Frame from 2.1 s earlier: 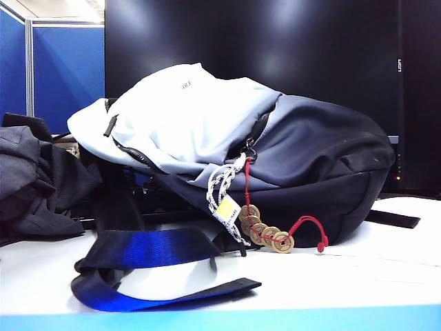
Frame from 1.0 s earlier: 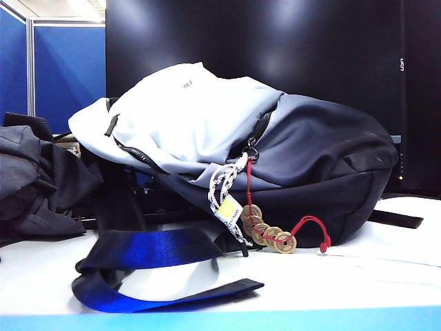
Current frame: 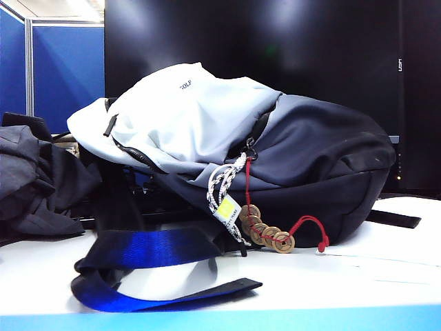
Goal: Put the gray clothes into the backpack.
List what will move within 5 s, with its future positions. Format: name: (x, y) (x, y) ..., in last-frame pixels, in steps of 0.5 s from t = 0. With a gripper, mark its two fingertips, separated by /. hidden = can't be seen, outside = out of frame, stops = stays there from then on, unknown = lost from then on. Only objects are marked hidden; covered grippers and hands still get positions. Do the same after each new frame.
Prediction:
white and navy backpack: (243, 162) (243, 162) (243, 163) (243, 163) (243, 165) (245, 154) (251, 139) (250, 138) (255, 136) (260, 136) (258, 139)
gray clothes: (37, 181) (37, 181) (37, 181) (37, 181) (37, 181) (37, 181) (37, 181) (36, 183) (36, 152) (55, 91) (91, 71)
left gripper: outside outside outside outside outside outside outside (16, 149)/(3, 157) (17, 110)/(9, 115) (21, 38)/(12, 43) outside
right gripper: outside (154, 58)/(209, 66) (162, 91)/(207, 94) (169, 86)/(201, 93) (175, 113)/(194, 119) (178, 65)/(190, 68) outside outside outside outside outside

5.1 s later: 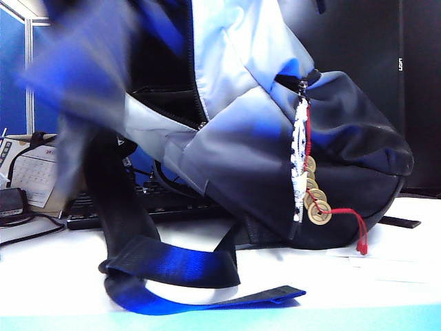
white and navy backpack: (258, 139) (260, 138) (265, 136) (267, 137) (264, 140) (254, 145) (243, 151) (242, 157) stops
gray clothes: (98, 68) (140, 91) (151, 95) (152, 101) (142, 105) (132, 124) (118, 151) (114, 163) (112, 170) stops
left gripper: outside (180, 24)/(174, 31) (201, 45)/(193, 57) (207, 54)/(197, 71) outside outside outside outside outside outside outside

